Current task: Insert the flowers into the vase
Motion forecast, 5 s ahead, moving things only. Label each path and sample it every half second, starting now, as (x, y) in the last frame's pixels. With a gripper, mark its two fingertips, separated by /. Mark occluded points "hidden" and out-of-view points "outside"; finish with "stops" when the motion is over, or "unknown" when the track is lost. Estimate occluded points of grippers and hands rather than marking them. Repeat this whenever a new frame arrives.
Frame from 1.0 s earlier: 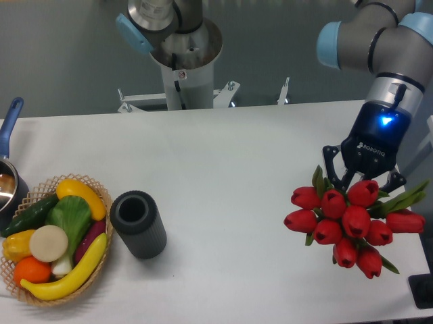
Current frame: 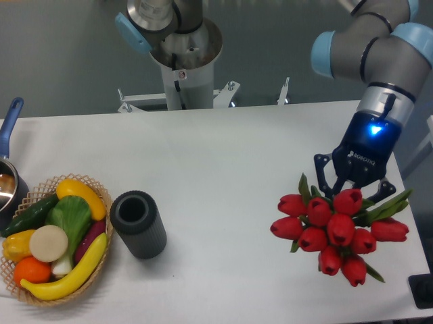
red tulip bouquet: (338, 229) (280, 209) (229, 185) (186, 155) (143, 125) (122, 124) (118, 135) (121, 151) (126, 171) (130, 185) (132, 188)
gripper: (336, 225)/(325, 220) (300, 239)/(291, 233) (232, 200)/(224, 193) (187, 177)/(180, 169) (146, 163)/(141, 156) (122, 164)/(117, 156) (120, 169)/(115, 160) (124, 183)/(119, 174) (126, 199)/(122, 191) (132, 212)/(127, 203) (133, 213)/(126, 202)

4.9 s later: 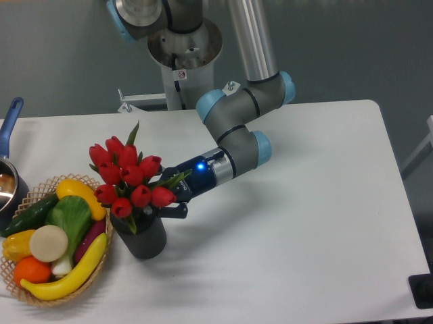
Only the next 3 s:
red tulip bouquet: (131, 187) (135, 194) stops
gripper: (132, 213)/(127, 203) (140, 218)/(126, 194) (147, 220)/(126, 185) (163, 219)/(141, 186) (247, 229)/(217, 202) (340, 189)/(301, 173) (395, 152)/(348, 143)

